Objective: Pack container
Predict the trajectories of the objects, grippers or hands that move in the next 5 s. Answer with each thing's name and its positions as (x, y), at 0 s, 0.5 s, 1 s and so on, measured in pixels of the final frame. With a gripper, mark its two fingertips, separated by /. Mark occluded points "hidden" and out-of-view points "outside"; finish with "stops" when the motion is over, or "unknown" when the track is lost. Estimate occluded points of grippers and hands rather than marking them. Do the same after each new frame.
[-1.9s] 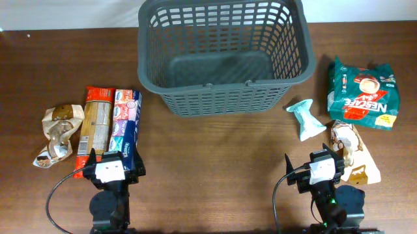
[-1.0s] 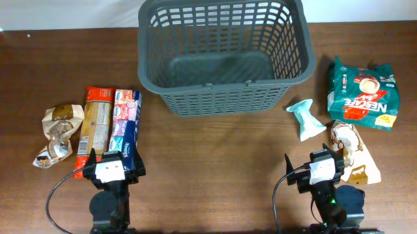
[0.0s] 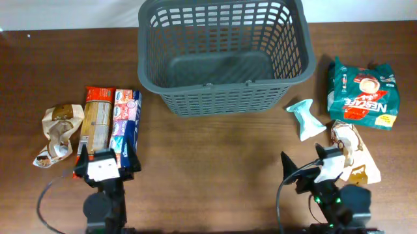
green Nescafe bag: (363, 96) (363, 96) (363, 96) (363, 96) (364, 96) (366, 96) (378, 72) (368, 38) (300, 40) (233, 41) (232, 60)
robot's left gripper: (87, 146)/(124, 138) (42, 113)/(83, 100) (60, 102)/(93, 92) stops
robot's right gripper: (285, 153)/(316, 146) (326, 98)/(367, 98) (359, 71)/(395, 84) (332, 78)/(362, 86) (327, 92)/(357, 95) (347, 94)/(349, 95) (354, 90)/(355, 90) (363, 7)/(365, 7) (247, 26)/(249, 25) (233, 44)/(234, 44) (231, 62)/(232, 61)

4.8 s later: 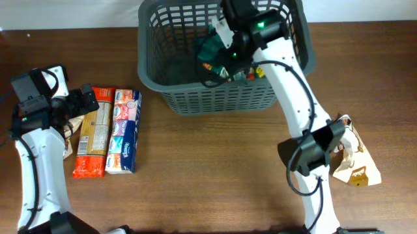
green Nescafe bag: (231, 57) (233, 65) (233, 70) stops
beige and brown snack pouch: (354, 155) (354, 155) (354, 155) (354, 155) (354, 155) (354, 155) (351, 154) (352, 139) (354, 88) (322, 41) (257, 36)
robot's right gripper: (231, 61)/(232, 60) (230, 55)/(250, 42) (384, 23)/outside (355, 112)/(387, 118) (331, 149)/(360, 152) (336, 149)/(364, 152) (337, 148)/(359, 152) (346, 150)/(346, 150) (394, 69)/(394, 69) (307, 14)/(308, 14) (253, 26)/(253, 26)

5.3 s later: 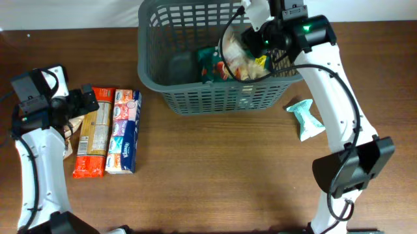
beige and brown snack pouch: (242, 57) (243, 62) (244, 65) stops
small mint-green packet: (306, 120) (306, 120) (306, 120) (306, 120) (306, 120) (352, 72) (292, 25) (252, 38) (264, 52) stops
robot's left gripper: (60, 104)/(92, 94) (60, 104)/(92, 94) (60, 104)/(92, 94) (60, 104)/(92, 94) (60, 104)/(92, 94) (60, 104)/(92, 94) (60, 104)/(92, 94) (59, 104)/(92, 94) (59, 104)/(92, 94) (62, 104)/(94, 94) (88, 103)/(117, 95)
robot's right gripper: (243, 40)/(257, 29) (323, 13)/outside (338, 94)/(364, 92) (299, 121)/(320, 117) (305, 121)/(305, 121) (354, 80)/(354, 80) (291, 24)/(291, 24) (254, 42)/(255, 41) (265, 41)/(289, 31) (379, 38)/outside (368, 63)/(415, 66)

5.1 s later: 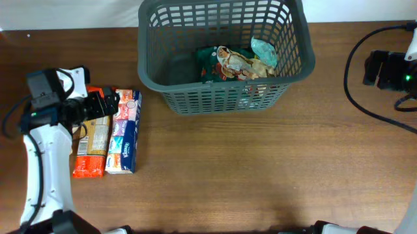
Kleenex tissue multipack: (124, 131) (124, 131) (122, 124) (110, 72) (118, 20) (218, 33) (219, 59) (207, 62) stops
robot's left gripper: (88, 106)/(117, 98) (111, 124)/(138, 121) (125, 132)/(129, 131) (102, 64)/(108, 63) outside (224, 29)/(225, 36) (209, 21)/(222, 52) (70, 22)/(113, 40) (80, 104)/(107, 105) (91, 124)/(119, 127) (74, 133)/(104, 132)

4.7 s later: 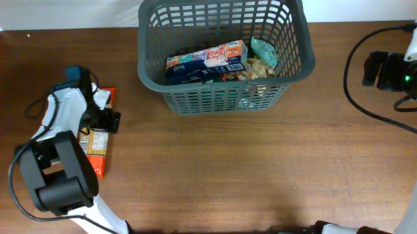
orange spaghetti packet: (94, 132) (94, 132) (95, 132) (96, 125) (80, 52) (160, 34) (222, 58) (220, 96) stops
robot's left gripper: (85, 128)/(114, 130) (78, 134)/(107, 132) (86, 135)/(108, 133) (96, 130)/(97, 130) (82, 54)/(83, 54) (176, 9)/(177, 11) (210, 37)/(213, 50) (137, 1)/(155, 25) (41, 95)/(70, 102) (57, 131)/(80, 131) (48, 138)/(69, 135)

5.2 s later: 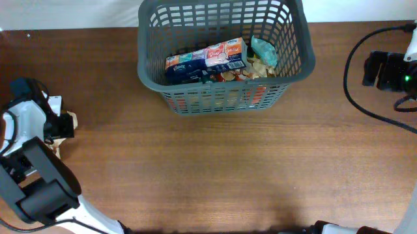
beige and brown snack pouch: (51, 139) (53, 139) (53, 139) (52, 138) (52, 127) (31, 23) (185, 16) (206, 37) (196, 45) stops
robot's left gripper: (50, 137)/(71, 135) (49, 132)/(71, 130) (37, 140)/(59, 137) (53, 148)/(72, 144) (60, 129)/(62, 129) outside/(44, 0) (190, 8)/(191, 11) (202, 36)/(207, 51) outside/(184, 32) (32, 20)/(82, 37) (31, 20)/(81, 37)

